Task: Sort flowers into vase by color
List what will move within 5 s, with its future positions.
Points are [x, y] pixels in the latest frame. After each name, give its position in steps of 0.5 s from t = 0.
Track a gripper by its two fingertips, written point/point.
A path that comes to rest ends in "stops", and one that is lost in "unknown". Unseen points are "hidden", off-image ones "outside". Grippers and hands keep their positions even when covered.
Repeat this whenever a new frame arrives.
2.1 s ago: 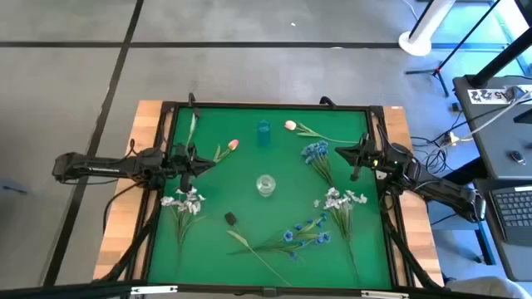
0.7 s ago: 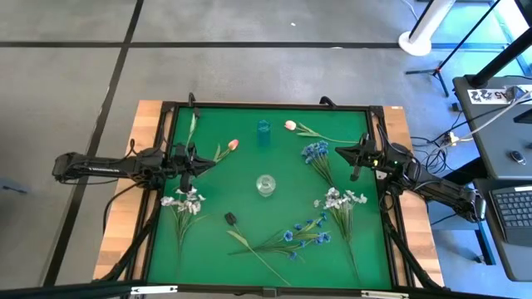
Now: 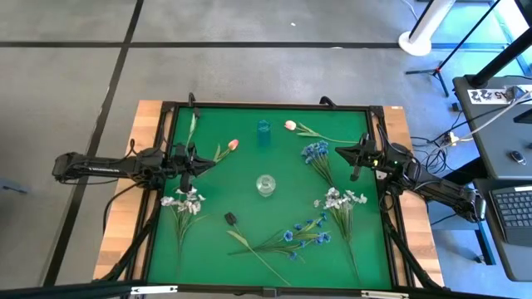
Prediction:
robot's right gripper: [336, 150]/[336, 149] [336, 150]/[336, 149] [336, 150]/[336, 149] [336, 150]/[336, 149] [336, 150]/[336, 149] [336, 150]/[336, 149] [336, 150]/[336, 149] [336, 150]/[336, 149] [336, 150]/[336, 149] [345, 141]/[345, 140] [335, 132]/[335, 131]

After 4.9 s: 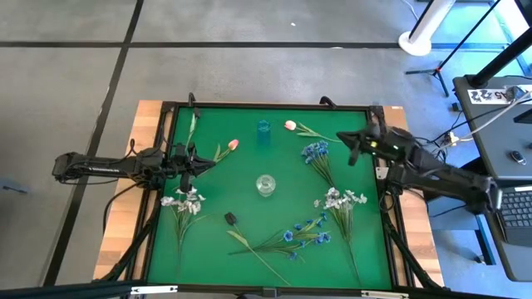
pale pink tulip: [314, 134] [314, 134] [314, 134] [314, 134] [314, 131] [317, 124] [309, 109] [292, 89] [276, 87] [273, 86] [273, 80]
robot's right gripper: [337, 134]/[337, 134] [340, 133]/[340, 132] [327, 135]/[332, 131] [330, 143]/[336, 136] [333, 143]/[336, 139] [332, 141]/[332, 141] [331, 113]/[331, 113] [296, 115]/[296, 115] [270, 115]/[270, 115] [267, 110]/[267, 110] [266, 106]/[266, 106]

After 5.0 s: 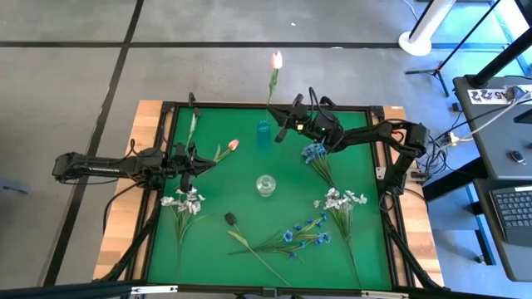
pale pink tulip: [273, 80] [267, 86] [271, 110] [274, 115] [273, 110] [273, 104] [273, 100] stops
blue flower bunch: [319, 161] [319, 161] [319, 161] [319, 161] [319, 161] [319, 161] [318, 159] [313, 147] [309, 134] [294, 145] [280, 158]
robot's right gripper: [266, 106]/[266, 106] [263, 111]/[263, 111] [262, 119]/[265, 114] [274, 128]/[279, 116] [310, 156]/[314, 145] [326, 177]/[334, 168] [326, 185]/[334, 177] [323, 167]/[324, 167] [313, 144]/[313, 144] [285, 172]/[285, 172] [280, 173]/[280, 173]

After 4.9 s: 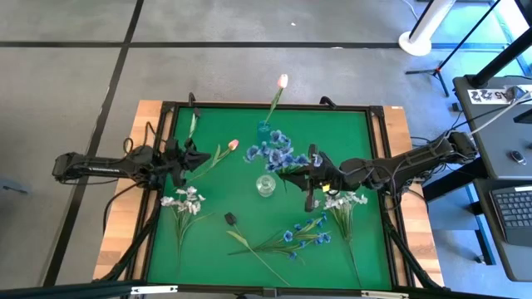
blue flower bunch: [280, 159] [281, 157] [282, 155] [281, 154] [278, 152] [276, 150] [273, 149] [270, 148] [270, 149] [280, 155] [282, 158]
robot's left gripper: [210, 157]/[210, 157] [218, 163]/[218, 164] [256, 176]/[254, 185] [286, 178]/[285, 190] [286, 178]/[286, 179] [279, 174]/[279, 174] [265, 170]/[265, 170] [265, 171]/[265, 171] [271, 174]/[271, 174] [267, 180]/[268, 186] [252, 168]/[257, 182]
robot's right gripper: [280, 174]/[280, 173] [280, 172]/[280, 171] [280, 171]/[280, 171] [280, 171]/[280, 170] [280, 172]/[280, 170] [288, 172]/[289, 165] [302, 193]/[301, 178] [312, 195]/[314, 181] [325, 200]/[330, 186] [330, 204]/[335, 191] [336, 213]/[342, 201]

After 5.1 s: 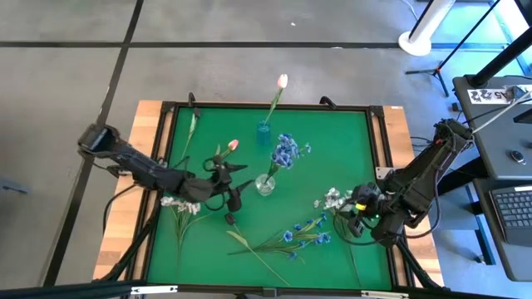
white flower bunch: [343, 217] [343, 217] [342, 217] [343, 212] [346, 186] [353, 152] [356, 142] [322, 133] [304, 131] [278, 137] [278, 138]
robot's left gripper: [248, 167]/[253, 180] [240, 174]/[244, 188] [240, 177]/[244, 191] [240, 177]/[244, 191] [240, 177]/[244, 190] [241, 177]/[245, 191] [254, 180]/[250, 199] [273, 167]/[270, 185] [274, 149]/[272, 167] [273, 144]/[275, 158] [264, 148]/[265, 159]
robot's right gripper: [340, 214]/[347, 203] [352, 225]/[362, 216] [342, 235]/[351, 228] [353, 229]/[354, 228] [361, 194]/[362, 194] [347, 161]/[347, 161] [348, 143]/[349, 143] [312, 144]/[312, 143] [286, 141]/[286, 141] [268, 147]/[268, 147] [268, 149]/[268, 149]

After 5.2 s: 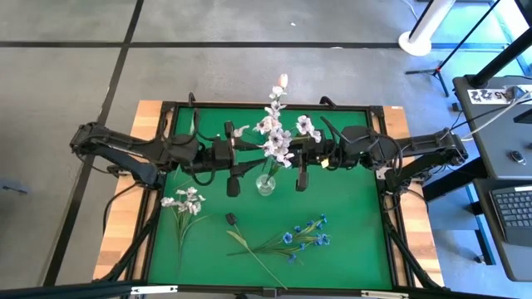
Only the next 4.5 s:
white flower bunch: [278, 138] [278, 137] [279, 129] [254, 112] [238, 90] [255, 76] [272, 80] [271, 86] [265, 91] [265, 97]
robot's left gripper: [264, 148]/[265, 160] [267, 150]/[267, 159] [265, 147]/[265, 147] [246, 131]/[246, 131] [244, 115]/[244, 115] [259, 104]/[259, 104] [268, 109]/[268, 109] [266, 108]/[267, 109] [265, 112]/[267, 118] [252, 112]/[256, 122]
robot's right gripper: [268, 148]/[268, 148] [268, 149]/[268, 148] [269, 149]/[270, 140] [297, 158]/[301, 138] [322, 138]/[331, 127] [326, 128]/[333, 118] [324, 128]/[330, 119] [323, 130]/[329, 121] stops

